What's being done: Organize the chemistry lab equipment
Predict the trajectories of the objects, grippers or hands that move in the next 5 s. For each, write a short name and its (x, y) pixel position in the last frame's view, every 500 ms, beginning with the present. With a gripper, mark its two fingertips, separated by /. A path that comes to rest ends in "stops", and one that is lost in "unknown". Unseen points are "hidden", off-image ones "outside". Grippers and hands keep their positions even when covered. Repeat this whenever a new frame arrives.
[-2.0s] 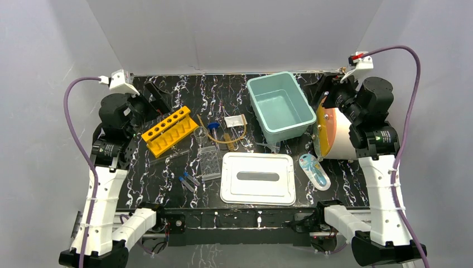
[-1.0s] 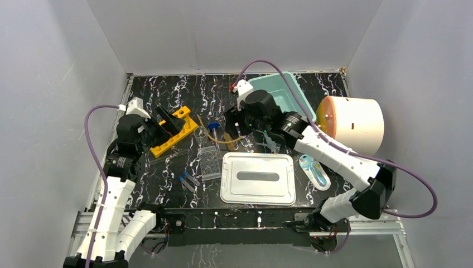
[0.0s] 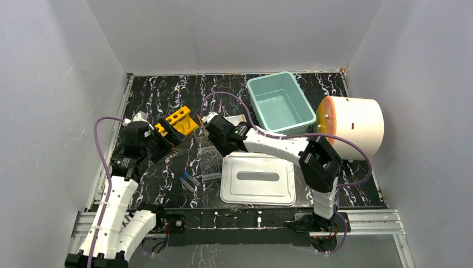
amber rubber tubing: (222, 133) (222, 133) (222, 133) (222, 133) (223, 131) (224, 125) (240, 105) (280, 89) (275, 109) (276, 113) hidden
robot's right gripper: (224, 151)/(229, 146) (218, 144)/(224, 138) (220, 144)/(223, 140) (221, 143)/(223, 141) (222, 139)/(222, 138) (220, 124)/(220, 124) (231, 80)/(231, 80) (274, 63)/(274, 63) (273, 104)/(273, 104) (265, 111)/(267, 110) (263, 98)/(271, 96)

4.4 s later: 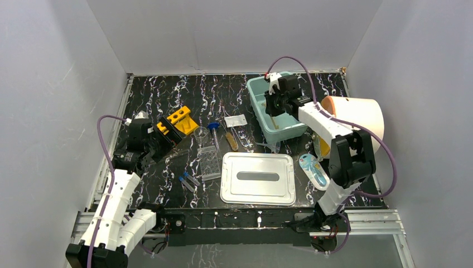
graduated cylinder with blue base: (216, 138) (216, 138) (216, 138) (216, 138) (216, 138) (216, 138) (217, 138) (218, 134) (218, 102) (267, 84) (268, 99)
robot's left gripper: (169, 149)/(185, 135) (169, 149)/(185, 135) (170, 148)/(186, 134) (167, 149)/(184, 135) (166, 150)/(183, 136) (166, 150)/(183, 137) (165, 151)/(183, 138) (165, 151)/(183, 138) (164, 149)/(182, 136) (167, 145)/(184, 131) (174, 135)/(190, 121)
robot's right gripper: (267, 111)/(267, 111) (262, 100)/(271, 98) (243, 104)/(253, 100) (218, 132)/(228, 130) (213, 141)/(221, 140) (214, 138)/(221, 137) (216, 139)/(221, 138) (215, 137)/(219, 136) (215, 101)/(219, 100) (267, 78)/(272, 77) (267, 101)/(271, 100)

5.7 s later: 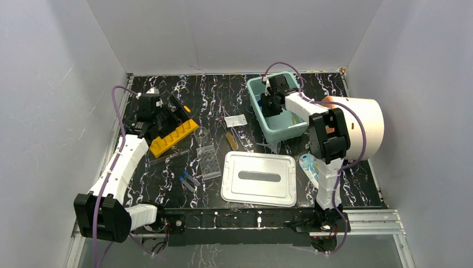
brown test tube brush: (228, 135) (228, 135) (228, 135) (228, 135) (228, 135) (228, 135) (228, 135) (228, 135) (228, 133) (229, 114) (276, 97)
robot's left gripper: (174, 128)/(191, 116) (174, 128)/(191, 115) (173, 128)/(190, 115) (166, 139)/(183, 125) (164, 143)/(182, 130) (163, 143)/(181, 130) (163, 145)/(181, 132) (163, 145)/(181, 132) (162, 145)/(181, 132) (162, 143)/(181, 130) (164, 139)/(182, 126)
robot's right gripper: (263, 116)/(267, 115) (260, 115)/(268, 114) (263, 90)/(273, 89) (237, 95)/(251, 90) (222, 126)/(234, 119) (223, 131)/(227, 129) (220, 128)/(225, 125) (223, 129)/(225, 128) (223, 126)/(223, 126) (221, 100)/(221, 100) (277, 77)/(277, 77)

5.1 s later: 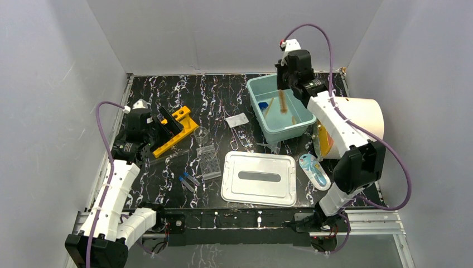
brown test tube brush: (282, 95) (274, 111) (273, 116) (279, 117) hidden hidden (282, 117) stops
robot's left gripper: (164, 139)/(182, 126) (167, 139)/(184, 126) (167, 141)/(184, 127) (167, 141)/(184, 127) (167, 144)/(184, 130) (162, 148)/(180, 133) stops
robot's right gripper: (278, 80)/(278, 80) (269, 102)/(269, 102) (267, 110)/(267, 110) (267, 97)/(273, 96) (229, 99)/(244, 91) (227, 127)/(240, 115) (223, 128)/(236, 117) (224, 129)/(237, 121) (225, 131)/(233, 126) (229, 127)/(230, 126) (229, 127)/(229, 126)

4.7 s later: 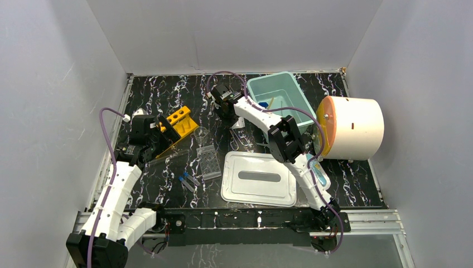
small white packet: (236, 122) (236, 122) (235, 120) (236, 99) hidden hidden (272, 109) (274, 114) hidden (274, 114) (274, 114)
robot's right gripper: (229, 127)/(230, 126) (228, 127)/(229, 126) (229, 123)/(229, 123) (228, 96)/(228, 96) (271, 83)/(271, 83) (268, 99)/(268, 99) (262, 99)/(264, 99) (256, 91)/(263, 92) (229, 105)/(241, 101) (224, 120)/(235, 116) (217, 104)/(225, 102)

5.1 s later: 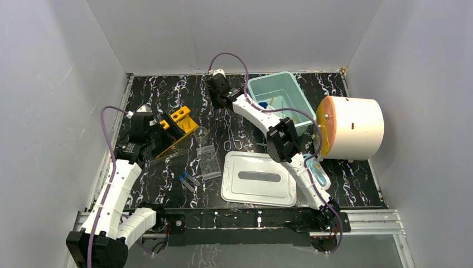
metal crucible tongs: (231, 131) (231, 130) (231, 129) (233, 124) (235, 110) (236, 103) (235, 105) (234, 108) (232, 107) (229, 102) (229, 103)
robot's left gripper: (167, 146)/(184, 132) (167, 146)/(185, 133) (167, 146)/(185, 132) (167, 144)/(185, 131) (175, 132)/(191, 120) (188, 121)/(203, 112) (211, 106)/(226, 106) (228, 101)/(235, 103) (240, 108)/(241, 108) (234, 96)/(234, 96) (231, 91)/(232, 90)
robot's right gripper: (218, 104)/(226, 102) (223, 110)/(230, 108) (225, 109)/(226, 109) (225, 103)/(226, 102) (226, 86)/(227, 86) (228, 78)/(229, 78) (231, 79)/(232, 78) (234, 81)/(235, 81) (233, 85)/(237, 85) (239, 91)/(252, 89) (231, 108)/(243, 105)

